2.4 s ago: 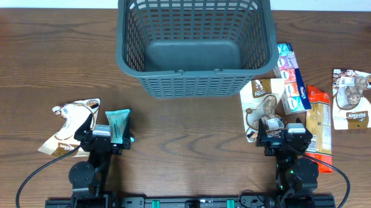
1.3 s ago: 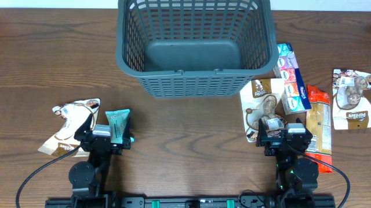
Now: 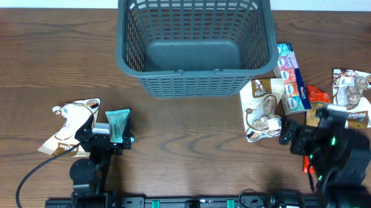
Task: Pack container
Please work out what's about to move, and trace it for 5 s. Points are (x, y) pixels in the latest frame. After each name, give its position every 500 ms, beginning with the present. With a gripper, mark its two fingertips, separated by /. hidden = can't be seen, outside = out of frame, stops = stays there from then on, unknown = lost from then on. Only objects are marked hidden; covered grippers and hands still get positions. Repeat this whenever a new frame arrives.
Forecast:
orange-ended spaghetti pack: (318, 129) (318, 129) (318, 129) (318, 129) (318, 129) (318, 129) (318, 129) (320, 127) (321, 122) (336, 53) (281, 10)
robot's right gripper: (285, 117)/(321, 123) (316, 110)/(356, 122) (323, 103)/(350, 110) (307, 112)/(335, 118) (314, 128)/(343, 137) (309, 130)/(336, 136) (306, 127)/(332, 133) (317, 127)/(324, 129) (319, 118)/(325, 121) (326, 49)/(333, 49) (267, 1)/outside

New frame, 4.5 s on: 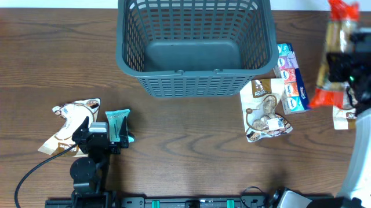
orange-ended spaghetti pack: (336, 53) (281, 10) (200, 38) (188, 61) (188, 68) stops
robot's right gripper: (326, 49)/(333, 49) (267, 1)/outside (189, 41)/(190, 35) (186, 57)/(194, 26) (249, 14)/outside (290, 47)/(323, 43) (276, 93)/(307, 89) (273, 106)/(303, 104) (266, 107)/(293, 107) (253, 106)/(278, 103) (253, 106)/(278, 103)

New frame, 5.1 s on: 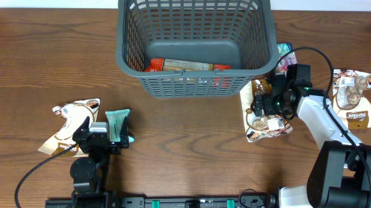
white and brown mushroom pouch: (264, 110) (264, 110) (263, 110) (263, 110) (267, 100) (281, 61) (281, 30) (246, 16) (207, 37) (196, 56) (191, 58)
robot's right gripper: (253, 107)/(277, 105) (251, 115)/(275, 113) (262, 114)/(264, 114) (263, 113)/(264, 113) (265, 110)/(265, 110) (300, 62)/(300, 62) (313, 20)/(313, 20) (252, 5)/(252, 5) (209, 35)/(209, 35) (205, 70)/(207, 60) (203, 71)/(208, 48)

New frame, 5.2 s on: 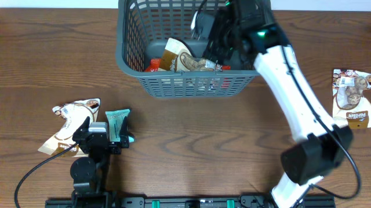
multicolour tissue multipack: hidden (292, 78) (292, 78) (292, 78) (292, 78) (291, 79) (300, 67) (297, 29) (241, 28) (211, 43) (210, 55)
robot's right gripper: (204, 48)/(217, 18) (278, 3)/outside (301, 44)/(332, 42) (280, 63)/(305, 59) (272, 79)/(295, 76) (280, 79)/(290, 78) (286, 71)/(296, 70) (304, 2)/outside (216, 42)/(219, 26) (207, 44)/(207, 30) (205, 65)/(206, 52)

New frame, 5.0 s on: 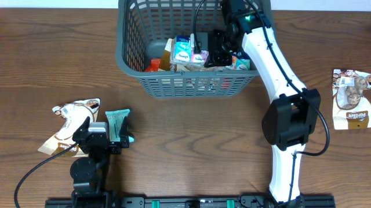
multicolour tissue multipack: (210, 55) (209, 59) (209, 60) (206, 67) (201, 78) stops
white and brown mushroom pouch: (352, 99) (352, 99) (352, 99) (352, 99) (352, 99) (352, 99) (352, 99) (348, 99) (344, 97) (350, 56) (280, 36)
robot's right gripper: (205, 65)/(206, 52) (205, 52)/(212, 23) outside outside (366, 84)/outside (349, 87)/outside (341, 91)/(367, 96) (339, 96)/(358, 100) (344, 95)/(344, 96) (356, 43)/(357, 43) outside

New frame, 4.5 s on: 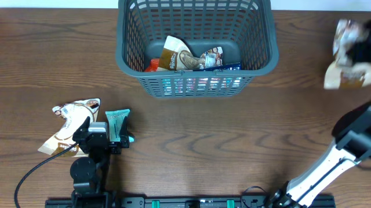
white and brown mushroom pouch: (350, 56) (280, 36) (210, 16) (206, 31) (211, 47) (217, 54) (225, 48) (232, 45) stops
robot's left gripper: (91, 118)/(122, 119) (91, 118)/(122, 119) (91, 118)/(122, 119) (91, 118)/(122, 119) (91, 118)/(122, 119) (92, 120)/(122, 118) (65, 115)/(102, 108) (82, 115)/(114, 109) (92, 117)/(121, 112) (97, 129)/(124, 124) (103, 131)/(122, 128)
robot's right gripper: (356, 43)/(357, 43) outside (208, 8)/(209, 6) (208, 47)/(208, 46) (211, 65)/(214, 50) (208, 44)/(218, 15) outside (333, 19)/(367, 22) (326, 24)/(358, 27) stops

